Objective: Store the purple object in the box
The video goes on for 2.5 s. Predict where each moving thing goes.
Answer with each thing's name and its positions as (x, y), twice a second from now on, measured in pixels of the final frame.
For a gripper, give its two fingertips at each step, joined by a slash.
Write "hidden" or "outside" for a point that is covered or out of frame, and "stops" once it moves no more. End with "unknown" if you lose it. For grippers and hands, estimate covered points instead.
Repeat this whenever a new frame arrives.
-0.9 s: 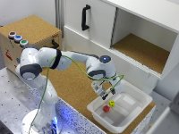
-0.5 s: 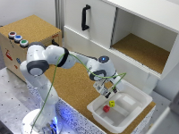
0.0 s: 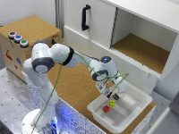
purple cube: (116, 97) (118, 100) stops
gripper: (120, 88)/(117, 85) (119, 84)/(113, 78) (110, 76)/(103, 70) stops

